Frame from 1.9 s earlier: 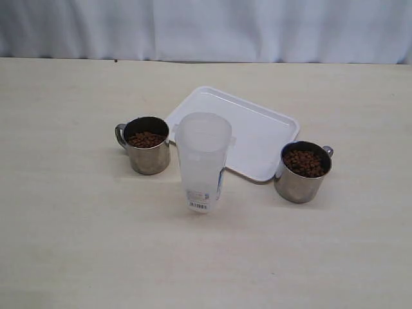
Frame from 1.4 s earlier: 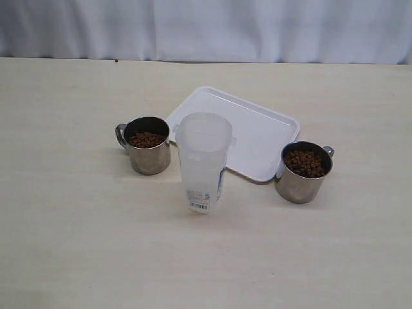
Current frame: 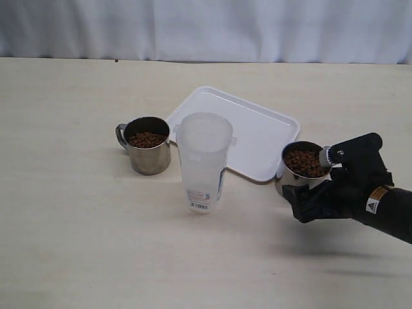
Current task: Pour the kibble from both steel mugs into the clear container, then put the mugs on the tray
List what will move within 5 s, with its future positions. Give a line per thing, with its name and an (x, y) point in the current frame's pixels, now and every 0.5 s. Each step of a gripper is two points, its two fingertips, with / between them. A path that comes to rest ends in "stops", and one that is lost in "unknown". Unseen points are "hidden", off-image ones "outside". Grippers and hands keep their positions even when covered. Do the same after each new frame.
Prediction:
steel mug: (303, 172) (302, 171) (302, 170) (302, 169) (303, 169) (305, 165) (306, 163) (308, 156) (333, 150) (360, 153) (348, 149)
robot's right gripper: (291, 189)/(326, 176) (279, 181)/(311, 167) (277, 175)/(309, 160) (280, 173)/(313, 160) (279, 168)/(312, 156) (281, 162)/(314, 148) (277, 163)/(309, 148) (283, 162)/(311, 150) (317, 144)/(352, 138) (335, 154)/(374, 148) (302, 115)/(335, 115)

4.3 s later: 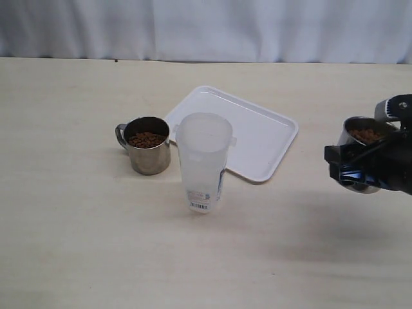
steel mug: (365, 154) (353, 151) (340, 147) (324, 128) (303, 88) (272, 70) (247, 73) (243, 75) stops
robot's right gripper: (335, 151)/(373, 146) (329, 130)/(366, 130) (315, 143)/(351, 138) (288, 127)/(326, 108) (277, 93)/(316, 66) (246, 82)/(277, 48) (231, 89)/(253, 47) (226, 94)/(243, 53) (231, 101)/(240, 58) (231, 105)/(237, 62) (231, 103)/(233, 60)

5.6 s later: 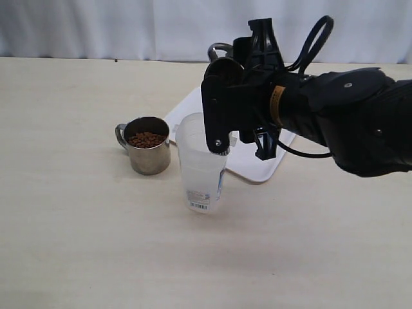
steel mug: (241, 73) (236, 76) (232, 72) (231, 71) (230, 71) (229, 70) (228, 67) (223, 65) (221, 64) stops
robot's right gripper: (234, 103)/(230, 60) (231, 106)/(223, 64) (227, 102)/(218, 62) (230, 101)/(215, 63) (229, 97)/(213, 58) (231, 93)/(210, 58) (230, 90)/(209, 55) (223, 85)/(200, 50) (225, 83)/(198, 52) (226, 82)/(198, 52) (225, 79)/(195, 49)

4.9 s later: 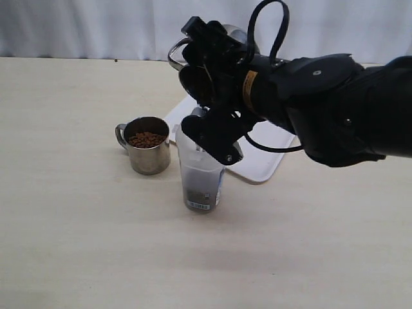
steel mug: (220, 62) (221, 62) (216, 61) (215, 60) (215, 60) (213, 63) (212, 73) (216, 73) (229, 59) (268, 23) (315, 80)
robot's right gripper: (224, 79)/(194, 49) (226, 78)/(196, 48) (225, 77)/(194, 48) (223, 75)/(188, 49) (227, 70)/(189, 50) (226, 67)/(184, 51) (218, 84)/(176, 71) (221, 83)/(178, 70) (231, 84)/(196, 58) (252, 51)/(275, 3) (283, 89)/(314, 67)

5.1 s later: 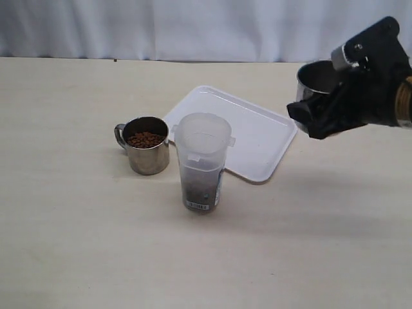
steel mug: (324, 97) (319, 143) (307, 157) (304, 162) stops
robot's right gripper: (293, 104)/(322, 84) (294, 146)/(316, 129) (282, 161)/(302, 143) (280, 171)/(299, 154) (281, 167)/(301, 149) (284, 142)/(307, 126) (341, 132)/(344, 131) outside outside outside outside

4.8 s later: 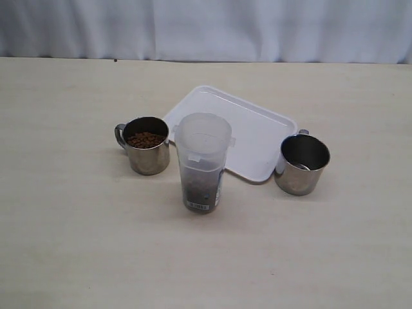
robot's left gripper: outside outside outside outside outside outside outside outside outside (88, 189)/(89, 189) (123, 145)/(146, 171)

